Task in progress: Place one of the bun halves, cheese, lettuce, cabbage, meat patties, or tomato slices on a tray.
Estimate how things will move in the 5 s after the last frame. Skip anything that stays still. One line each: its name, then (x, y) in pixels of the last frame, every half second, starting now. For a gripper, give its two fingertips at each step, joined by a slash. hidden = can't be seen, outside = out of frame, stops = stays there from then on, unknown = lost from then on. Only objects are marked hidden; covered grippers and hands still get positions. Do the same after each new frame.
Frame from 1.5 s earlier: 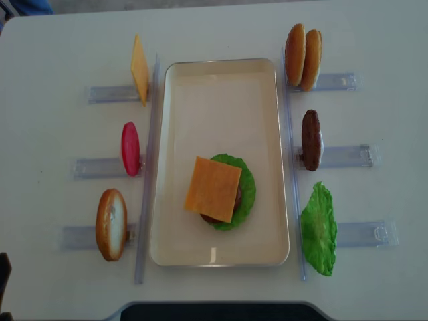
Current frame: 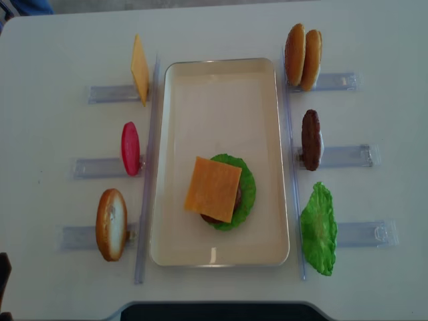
right gripper: outside outside outside outside (301, 3)/(333, 3) (293, 19)/(323, 12) (297, 13)/(335, 12) (296, 22)/(332, 21) (291, 28)/(325, 28) (284, 34)/(316, 34) (279, 38)/(310, 39)

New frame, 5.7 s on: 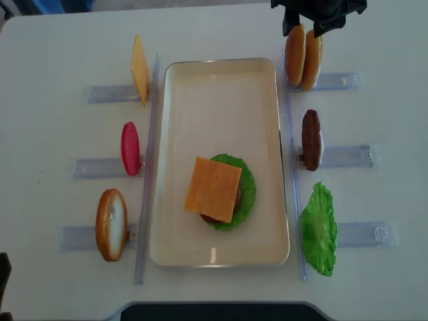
sesame top bun: (295, 54) (295, 54) (295, 54) (293, 53) (293, 53) (297, 38) (309, 14) (317, 16) (318, 17) (324, 4) (357, 25)
right gripper: (285, 35)/(316, 37) (279, 50)/(309, 52) (276, 55)/(306, 55) (280, 54)/(305, 55) (289, 56)/(303, 54) (293, 40)/(309, 39) (305, 14)/(322, 13) (312, 14)/(329, 13) (313, 15)/(331, 14) outside (372, 31)/(395, 33)

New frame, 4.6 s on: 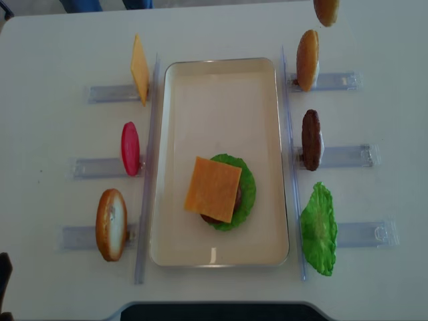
sesame top bun: (326, 0) (365, 31) (405, 97) (383, 155) (343, 204) (297, 223) (249, 216) (200, 206) (210, 179) (207, 176) (210, 185)
right gripper: outside (372, 31)/(395, 33) (400, 101)/(421, 103) (379, 160)/(398, 162) (342, 208)/(357, 209) (297, 226)/(311, 227) (251, 216)/(264, 217) (204, 200)/(214, 202) (214, 172)/(223, 176) (212, 168)/(221, 173) (214, 177)/(223, 182)

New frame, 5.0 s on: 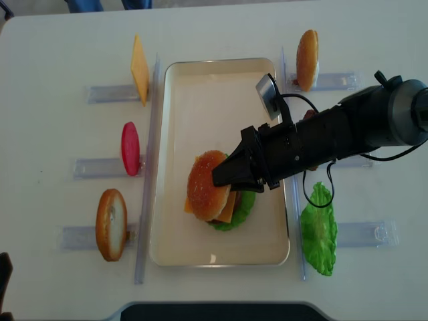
sesame top bun: (209, 185) (213, 181) (216, 177) (221, 176) (225, 181) stops
right gripper: (213, 178)/(223, 183) (216, 171)/(226, 176) (219, 164)/(229, 169) (224, 161)/(234, 166) (233, 172)/(243, 175) (239, 171)/(249, 173) (270, 150)/(285, 153) (303, 129)/(322, 133) (330, 110)/(353, 116) outside outside

